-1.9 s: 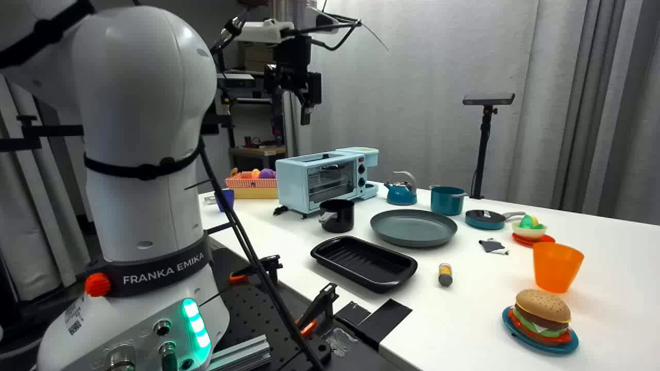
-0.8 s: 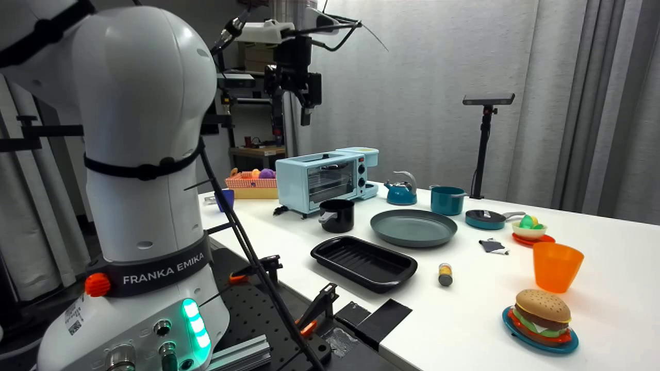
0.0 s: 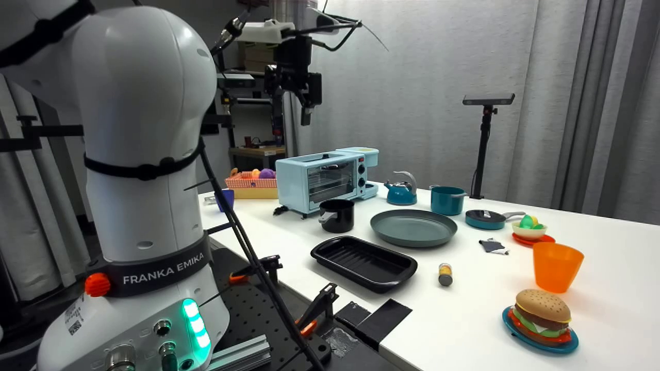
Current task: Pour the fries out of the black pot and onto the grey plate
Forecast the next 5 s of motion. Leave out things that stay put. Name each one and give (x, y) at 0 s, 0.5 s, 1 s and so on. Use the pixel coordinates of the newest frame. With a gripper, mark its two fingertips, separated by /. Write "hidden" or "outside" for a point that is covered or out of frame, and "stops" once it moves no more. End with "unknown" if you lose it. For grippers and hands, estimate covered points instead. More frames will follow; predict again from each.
gripper: (306, 124)/(279, 117) (307, 130)/(280, 123) (308, 151)/(278, 143) (308, 171)/(276, 161) (315, 178)/(282, 170) (323, 189)/(288, 184) (333, 204)/(300, 199) (335, 213)/(303, 208) stops

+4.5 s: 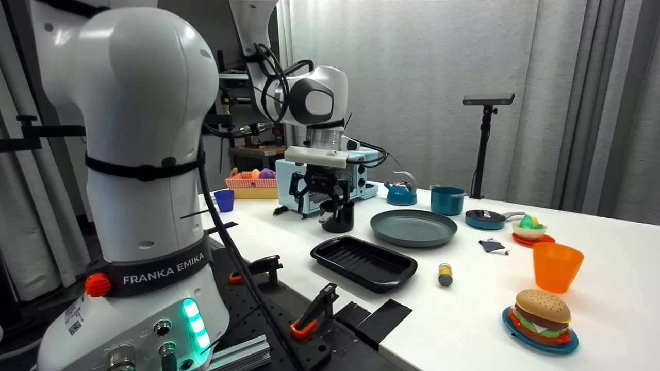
black pot: (336, 215) (336, 215) (336, 215) (336, 215) (336, 215) (336, 215) (336, 215) (336, 215) (333, 215) (336, 211) (351, 199)
gripper: (334, 217)/(302, 212) (336, 215)/(305, 211) (341, 222)/(312, 218) (339, 226)/(311, 223) (339, 222)/(312, 219) (339, 222)/(312, 220) (338, 221)/(310, 219) (333, 221)/(316, 220) (329, 221)/(320, 220) (334, 217)/(326, 217) (348, 206)/(339, 206)

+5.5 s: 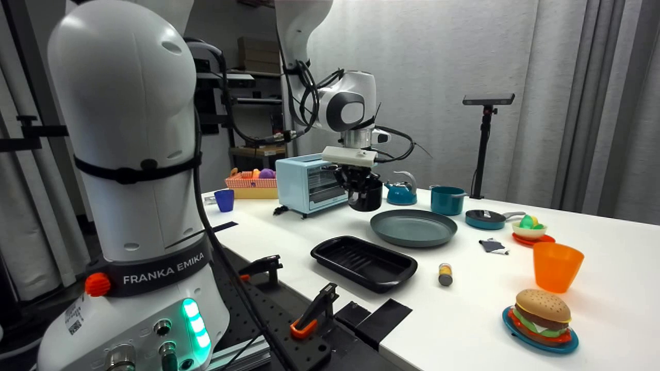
black pot: (364, 195) (365, 195) (366, 179) (368, 160) (370, 145) (372, 138) (372, 130) (368, 128) (364, 126) (365, 122) (367, 118)
gripper: (359, 203)/(351, 201) (358, 204)/(350, 201) (357, 189)/(350, 186) (356, 172)/(350, 168) (357, 160)/(351, 154) (359, 157)/(354, 150) (360, 147)/(356, 139) (354, 139)/(352, 131) (346, 138)/(344, 129) stops

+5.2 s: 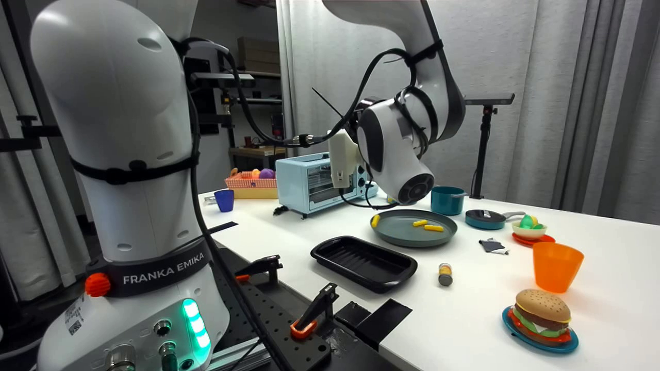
black pot: (367, 116) (367, 119) (362, 126) (354, 144) (345, 162) (338, 183) (332, 198) (328, 207) (327, 214) (325, 221) (323, 224)
yellow toy fry: (375, 221) (275, 247) (237, 248) stops
yellow toy fry: (390, 199) (425, 286) (417, 302) (415, 305) stops
small can with yellow label: (445, 274) (460, 279) (482, 285) (494, 289) (506, 293) (490, 288) (487, 287) (491, 288) (496, 289) (500, 290) (501, 291)
gripper: (344, 132)/(344, 123) (345, 133)/(345, 124) (343, 139)/(343, 130) (334, 168)/(332, 160) (326, 183)/(321, 176) (327, 195)/(320, 190) (324, 208)/(316, 204) (322, 218)/(313, 215) (325, 224)/(315, 222) (326, 227)/(317, 225) (331, 227)/(311, 223)

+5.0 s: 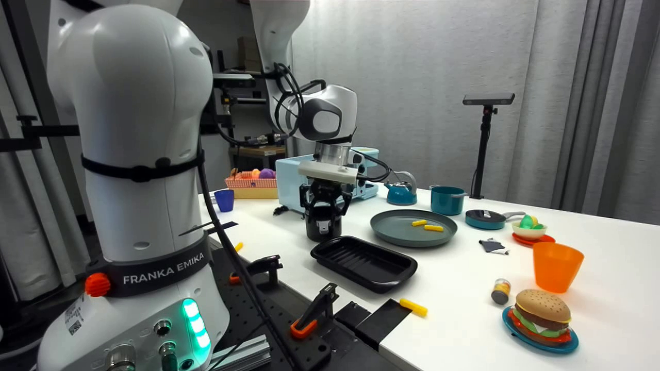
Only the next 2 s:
gripper: (331, 227)/(311, 223) (336, 224)/(306, 218) (330, 216)/(301, 210) (336, 201)/(307, 196) (342, 192)/(312, 188)

